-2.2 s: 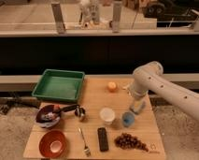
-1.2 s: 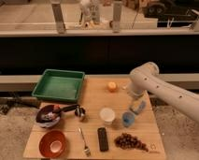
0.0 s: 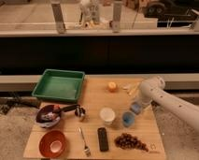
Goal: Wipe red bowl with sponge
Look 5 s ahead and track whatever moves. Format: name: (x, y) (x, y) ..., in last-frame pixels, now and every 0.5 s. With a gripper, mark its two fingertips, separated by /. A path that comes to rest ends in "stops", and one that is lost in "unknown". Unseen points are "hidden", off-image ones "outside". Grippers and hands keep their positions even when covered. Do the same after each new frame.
blue sponge: (136, 107) (134, 107) (132, 106) (129, 105) (127, 104) (125, 104) (123, 103) (121, 102) (118, 101) (116, 101) (114, 100)
robot's right gripper: (144, 114)/(130, 99) (144, 113)/(130, 99) (144, 111)/(130, 98) (144, 110)/(129, 98) (144, 110)/(130, 99) (144, 109)/(130, 98) (143, 108)/(132, 99) (138, 103)/(133, 100) (132, 100)/(131, 99) (129, 99)/(128, 98) (123, 97)/(122, 97)

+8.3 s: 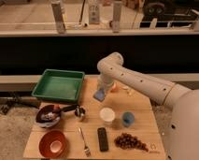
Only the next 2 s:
blue sponge: (100, 95) (99, 95) (99, 95) (97, 94) (84, 100)
robot's right gripper: (103, 91)/(102, 90) (103, 91)/(102, 90) (102, 91)/(101, 90) (100, 90)/(100, 90) (86, 96)/(85, 96)

